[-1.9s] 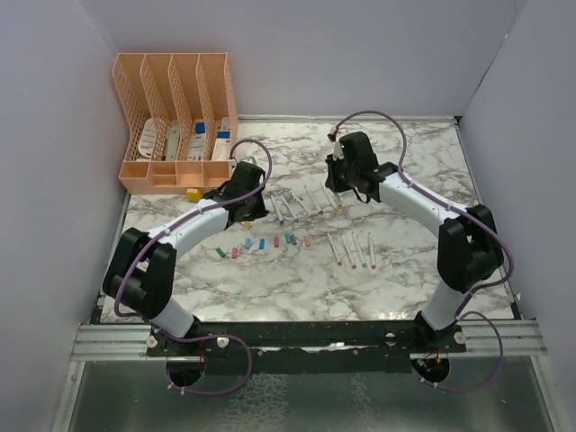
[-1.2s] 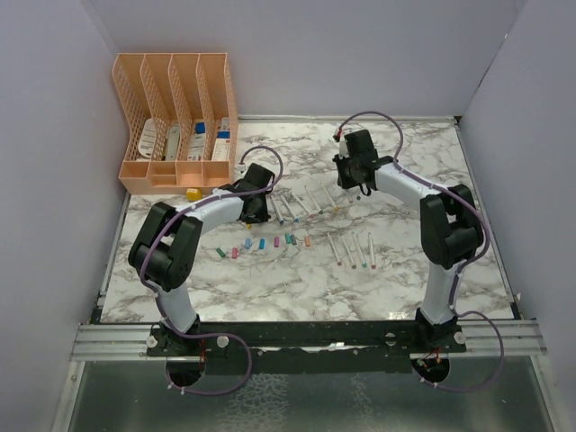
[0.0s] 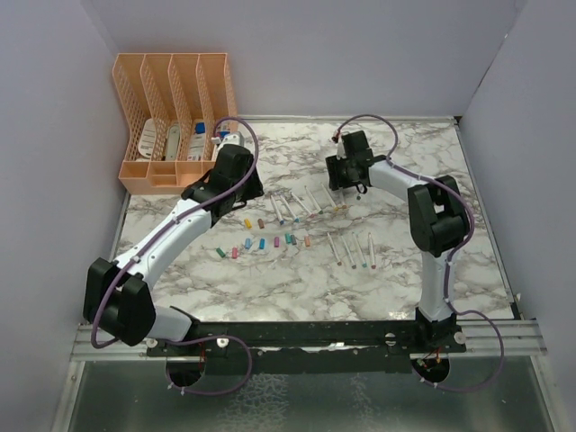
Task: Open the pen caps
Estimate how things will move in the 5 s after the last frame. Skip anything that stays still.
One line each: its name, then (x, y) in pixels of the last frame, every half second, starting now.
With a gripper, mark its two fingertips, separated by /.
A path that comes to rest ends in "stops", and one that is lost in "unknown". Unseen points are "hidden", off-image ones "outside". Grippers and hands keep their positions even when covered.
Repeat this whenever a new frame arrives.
white pen with green tip: (364, 185) (364, 185) (364, 185) (362, 183) (359, 181) (356, 180) (349, 186) (341, 190) (337, 192) (332, 193) (333, 195)
robot's left gripper: (248, 188)/(261, 185) (239, 187)/(269, 180) (239, 184)/(269, 177) (240, 184)/(269, 176) (254, 182)/(280, 175) (296, 171)/(317, 165) (324, 174)/(343, 169) (328, 175)/(343, 171) (335, 172)/(339, 171) stops
robot's right gripper: (332, 185)/(345, 182) (345, 171)/(370, 170) (354, 184)/(377, 185) (361, 185)/(369, 186) (362, 190)/(363, 190) (353, 177)/(355, 177) (346, 180)/(347, 180) (335, 185)/(336, 185) (331, 189)/(331, 188) (326, 194)/(336, 187) (327, 192)/(328, 191)

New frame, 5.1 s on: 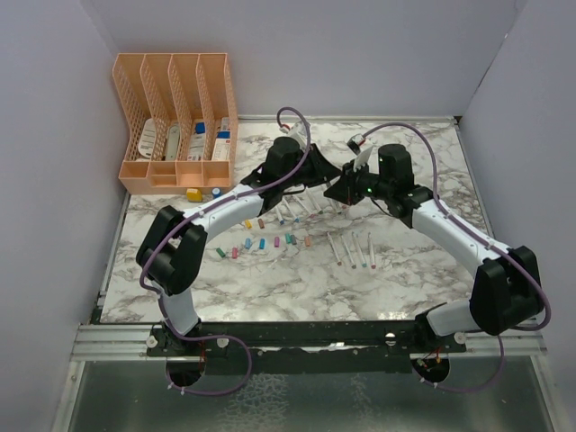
white pen with green tip: (333, 195) (346, 213) (352, 202) (353, 197) stops
robot's left gripper: (338, 172)/(340, 171) (325, 139)/(327, 138) (301, 169)/(303, 168) (284, 227)/(287, 227) (281, 252)/(284, 251) (282, 266)/(285, 266) (263, 242)/(266, 241) (238, 229)/(240, 228) (232, 232)/(238, 230) (221, 232)/(242, 226) (212, 202)/(243, 192)
robot's right gripper: (327, 192)/(328, 191) (338, 205)/(340, 204) (347, 193)/(349, 193) (352, 193)/(353, 193) (350, 190)/(360, 189) (348, 175)/(368, 175) (354, 156)/(378, 154) (353, 172)/(377, 167) (352, 174)/(376, 169) (354, 176)/(378, 171) (361, 174)/(391, 174)

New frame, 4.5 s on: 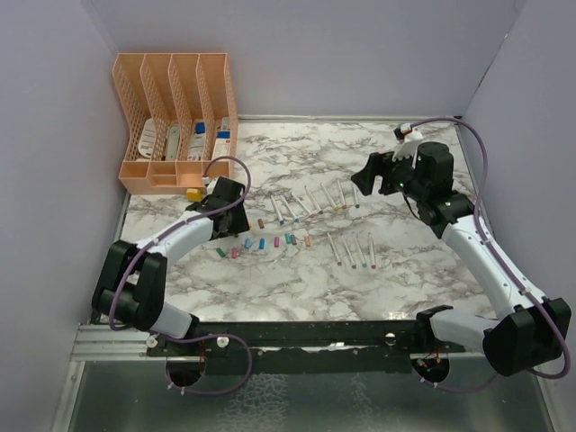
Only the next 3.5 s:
robot's left gripper: (222, 233)/(242, 227) (212, 202)/(243, 192) (209, 201)/(240, 190) stops
robot's right gripper: (354, 176)/(378, 171) (361, 174)/(391, 173) (365, 174)/(396, 177) (378, 169)/(410, 175) (379, 170)/(411, 176) (376, 172)/(407, 178) (377, 178)/(408, 183) (390, 180)/(422, 191)

